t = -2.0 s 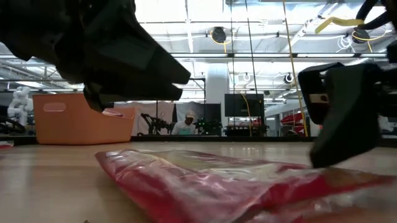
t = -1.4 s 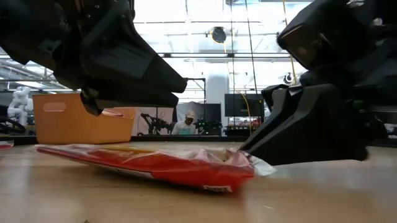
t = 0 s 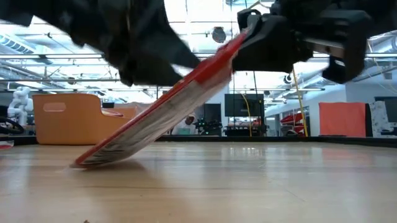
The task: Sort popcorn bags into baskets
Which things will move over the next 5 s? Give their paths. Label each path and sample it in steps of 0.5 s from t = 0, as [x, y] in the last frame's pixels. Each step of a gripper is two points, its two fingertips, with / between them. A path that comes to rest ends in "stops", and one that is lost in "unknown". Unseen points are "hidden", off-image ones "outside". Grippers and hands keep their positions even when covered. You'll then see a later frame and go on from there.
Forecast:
red popcorn bag: [169, 108] [165, 103] [168, 98] [173, 92] [181, 91] [201, 99] [226, 62] [233, 40] [228, 34] stops
robot's left gripper: [192, 85]/[204, 68] [190, 77]/[189, 54] [192, 86]/[182, 59] [193, 95]/[177, 66] [194, 104]/[166, 75] [184, 94]/[180, 90] [204, 58]/[203, 54] [215, 38]/[216, 36] [208, 32]/[210, 29] [208, 33]/[210, 29] [208, 20]/outside
robot's right gripper: [216, 66]/[216, 66] [220, 48]/[220, 48] [218, 44]/[218, 44] [218, 33]/[218, 33] [211, 33]/[211, 33] [208, 36]/[207, 35] [267, 5]/[263, 5] [313, 29]/[298, 51] [262, 21]/[255, 49] [243, 44]/[241, 54] [243, 43]/[242, 46]

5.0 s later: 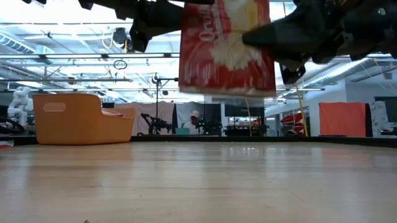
red popcorn bag: [226, 35] [237, 20] [238, 14] [239, 13] [240, 10] [220, 5] [178, 10] [149, 33] [120, 56] [105, 73] [96, 84]
robot's left gripper: [208, 20]/outside [221, 12]/outside [231, 12]/outside [234, 6]/[235, 3] [236, 3]/[236, 0] outside outside [139, 41]/[140, 40] [123, 52]/[124, 52] [108, 70]/[109, 69] [96, 88]/[98, 87]
robot's right gripper: [243, 43]/[242, 46] [253, 27]/[252, 29] [254, 22]/[253, 24] [254, 22]/[253, 24] [255, 11]/[250, 26] [289, 8]/[274, 37] [317, 6]/[295, 34] [317, 13]/[294, 38] [317, 14]/[295, 40] [317, 19]/[295, 44] [318, 22]/[296, 47]

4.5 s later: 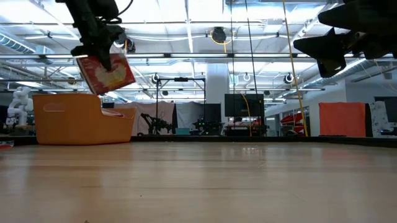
red popcorn bag: [105, 73] [96, 84] [86, 96] [85, 105] [86, 111] stops
robot's left gripper: [108, 70]/[109, 69] [96, 88]/[98, 87] [86, 96]/[88, 96] [75, 98]/[82, 99] [73, 97]/[84, 99] [106, 72]/[112, 70] [137, 40]/[138, 32] [156, 28]/[158, 15] [175, 22]/[179, 7] [177, 25]/[181, 10] [178, 26]/[182, 10]
robot's right gripper: [317, 19]/[295, 44] [318, 22]/[296, 47] [318, 22]/[296, 46] [318, 22]/[296, 46] [318, 22]/[296, 46] [328, 26]/[302, 51] [371, 29]/[322, 54] outside outside outside outside

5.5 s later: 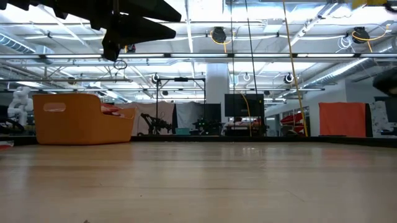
red popcorn bag: hidden hidden hidden hidden [366, 115] [341, 113] [317, 111] [313, 110] [314, 109] [338, 111] [351, 111]
robot's left gripper: [176, 33]/[180, 18] [177, 35]/[182, 20] [177, 36]/[182, 22] [179, 36]/[184, 21] [224, 55]/[233, 38] [249, 89]/[276, 52] [250, 101]/[281, 62] [258, 90]/[281, 57] [268, 83]/[291, 53] [304, 89]/[320, 70] [317, 90]/[319, 87]
robot's right gripper: outside outside outside [371, 120]/[371, 120] [300, 78]/[300, 78] [278, 55]/[278, 55] [274, 51]/[274, 51] [274, 51]/[274, 51] [275, 51]/[275, 51] [274, 50]/[274, 50] [276, 53]/[275, 53]

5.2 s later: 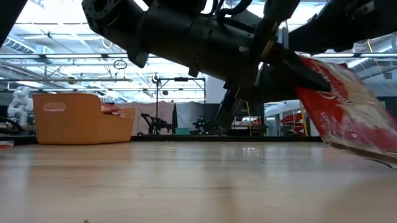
red popcorn bag: [352, 111] [258, 43] [194, 19] [151, 25] [127, 44] [105, 55] [92, 66] [91, 74] [88, 78] [80, 87] [73, 92]
robot's left gripper: [322, 89]/[326, 85] [257, 31]/[260, 26] [182, 3]/outside [153, 20]/[155, 17] [128, 38]/[129, 36] [100, 52]/[102, 52] [92, 59]/[93, 59] [92, 70]/[94, 70] [88, 75]/[89, 74] [85, 76]/[87, 76] [71, 87]/[75, 87]
robot's right gripper: [276, 44]/[274, 45] outside outside outside outside/[311, 7] [329, 2]/[311, 12] [329, 2]/[311, 12] [329, 6]/[311, 15] [329, 8]/[311, 17] stops

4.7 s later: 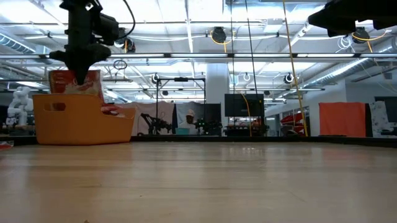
red popcorn bag: [77, 90] [70, 94] [71, 98] [76, 101] [80, 104] [85, 107] [82, 107] [80, 107] stops
robot's left gripper: [78, 84]/[80, 83] [69, 87]/[76, 87] [65, 86]/[78, 88] [78, 84]/[90, 85] [117, 73]/[123, 71] [124, 99]/[128, 99] [118, 107]/[122, 108] [109, 108]/[113, 109] [125, 65]/[128, 63] [78, 23]/[74, 15] outside
robot's right gripper: [329, 8]/[311, 17] [327, 9]/[310, 18] [327, 9]/[310, 18] [327, 9]/[310, 18] [316, 14]/[302, 23] [311, 15]/[298, 24] [312, 18]/[299, 27] [312, 19]/[299, 27] [312, 18]/[299, 27] [320, 8]/[305, 26] [302, 11]/[286, 29]

